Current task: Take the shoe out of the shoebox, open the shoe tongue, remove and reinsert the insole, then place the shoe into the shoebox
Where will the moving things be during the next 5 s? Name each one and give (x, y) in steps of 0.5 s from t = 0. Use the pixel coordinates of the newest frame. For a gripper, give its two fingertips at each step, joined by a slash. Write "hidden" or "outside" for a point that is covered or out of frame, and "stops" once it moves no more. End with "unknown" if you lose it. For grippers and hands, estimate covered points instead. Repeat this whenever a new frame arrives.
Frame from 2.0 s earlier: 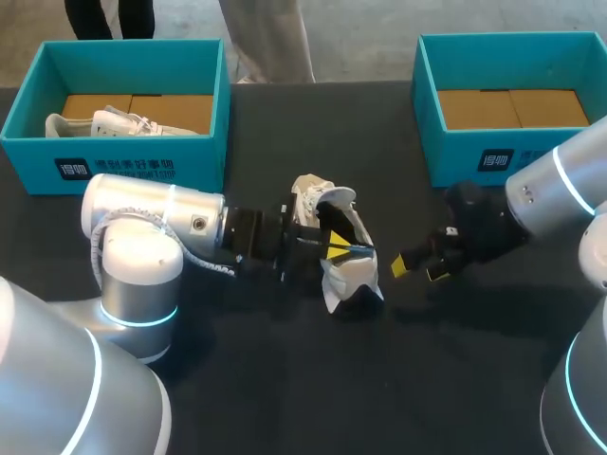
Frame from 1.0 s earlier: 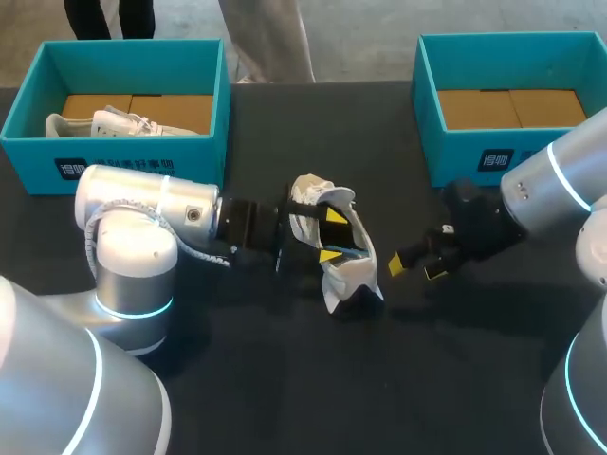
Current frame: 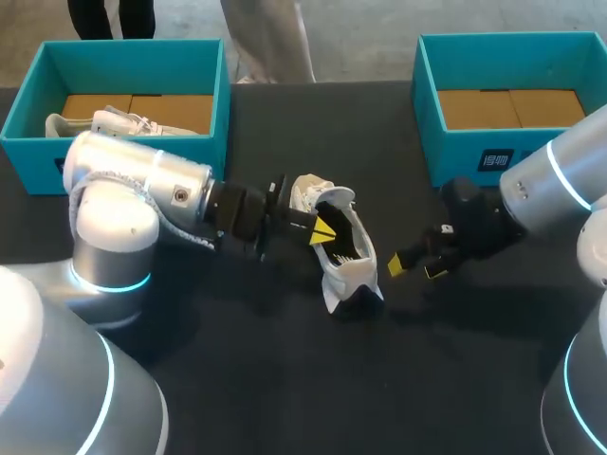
robot's left gripper: (334, 235)/(334, 236) (328, 236)/(328, 237) (330, 229)/(330, 230) (331, 228)/(330, 229) (331, 230)/(330, 230) (326, 230)/(325, 230) (322, 228)/(321, 228) (323, 222)/(320, 223) (334, 222)/(333, 222) (344, 233)/(343, 233) (343, 244)/(342, 244)
robot's right gripper: (393, 272)/(426, 273) (404, 267)/(439, 266) (412, 261)/(449, 262) (414, 261)/(451, 263) (415, 257)/(452, 258) (446, 238)/(483, 239) (481, 219)/(516, 217) (507, 207)/(544, 204) (517, 207)/(553, 204) stops

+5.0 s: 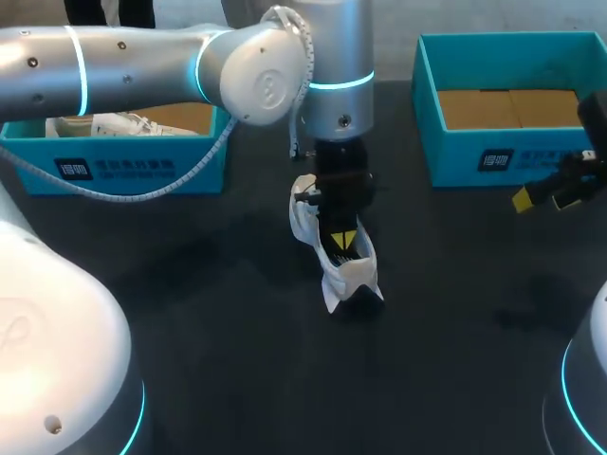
robot's left gripper: (343, 244)/(342, 244) (342, 253)/(342, 253) (342, 266)/(341, 266) (344, 267)/(343, 267) (349, 277)/(349, 278) (354, 275)/(353, 275) (351, 273)/(350, 273) (342, 242)/(342, 242) (343, 228)/(343, 228) (341, 224)/(339, 225) (351, 224)/(318, 235)

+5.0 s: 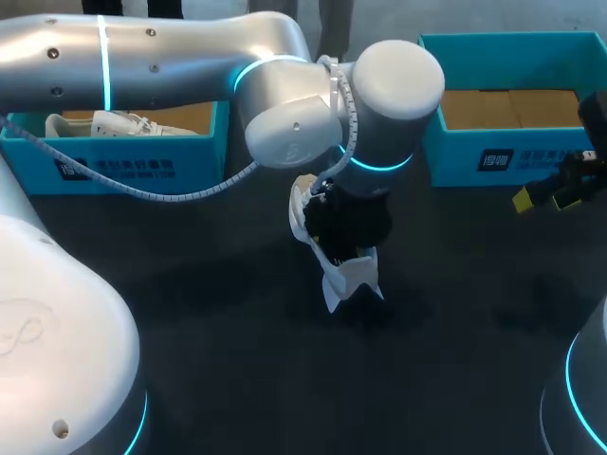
robot's left gripper: (351, 224)/(318, 235) (355, 224)/(310, 237) (353, 203)/(308, 217) (347, 186)/(314, 196) (338, 214)/(328, 217) (341, 213)/(328, 218) (353, 202)/(311, 218) (354, 200)/(312, 222) (330, 198)/(303, 233) (338, 191)/(328, 230) (348, 223)/(353, 270)

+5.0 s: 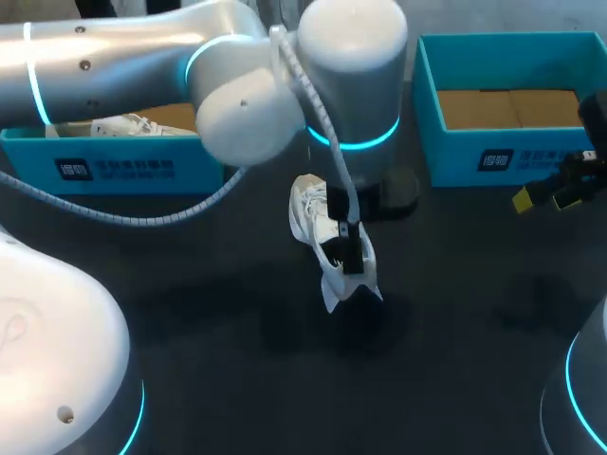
white and beige sneaker: (337, 246) (337, 246) (337, 246) (337, 246) (335, 226) (333, 202) (331, 158) (329, 140) (317, 130) (290, 121) (244, 113)
robot's left gripper: (348, 223)/(353, 270) (356, 249)/(367, 296) (347, 261)/(363, 305) (350, 275)/(363, 308) (355, 294)/(357, 301) (341, 274)/(342, 280) (344, 224)/(345, 232) (340, 213)/(341, 221) (339, 213)/(340, 221) (299, 187)/(299, 194) (249, 168)/(248, 174)

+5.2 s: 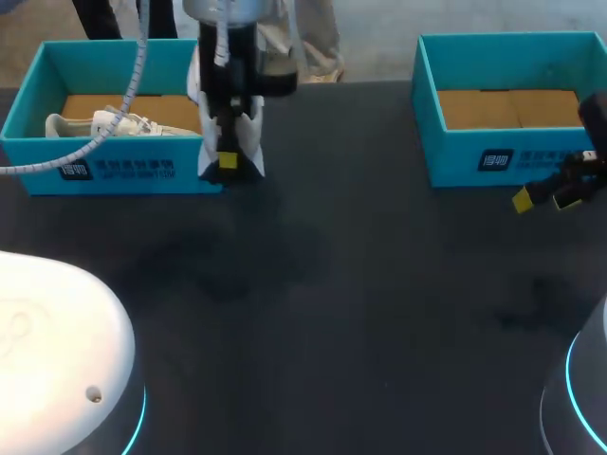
white and beige sneaker: (226, 110) (178, 99) (130, 89) (100, 79) (83, 71) (82, 68) (88, 61) (93, 44) (103, 46) (109, 58) (101, 56)
robot's left gripper: (228, 159)/(228, 165) (180, 139)/(180, 143) (137, 124)/(138, 128) (101, 111)/(101, 115) (81, 101)/(81, 105) (86, 97)/(85, 101) (67, 91)/(63, 95) (34, 66)/(26, 68) (29, 59)/(19, 58) (23, 63)/(14, 62) (13, 59)/(4, 56)

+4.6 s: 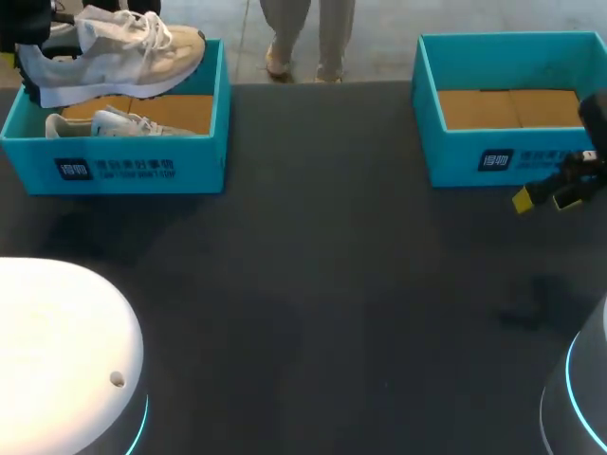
white and beige sneaker: (110, 61) (99, 55) (87, 50) (89, 44) (90, 44) (98, 49) (107, 65) (112, 75) (113, 79) (110, 70) (104, 54)
robot's left gripper: (23, 65)/(13, 64) (12, 55)/(2, 52) outside outside (2, 32)/outside (15, 36)/(6, 34) (29, 52)/(21, 49) (34, 62)/(26, 59) (36, 68)/(28, 65) (33, 61)/(25, 58) (25, 42)/(17, 39)

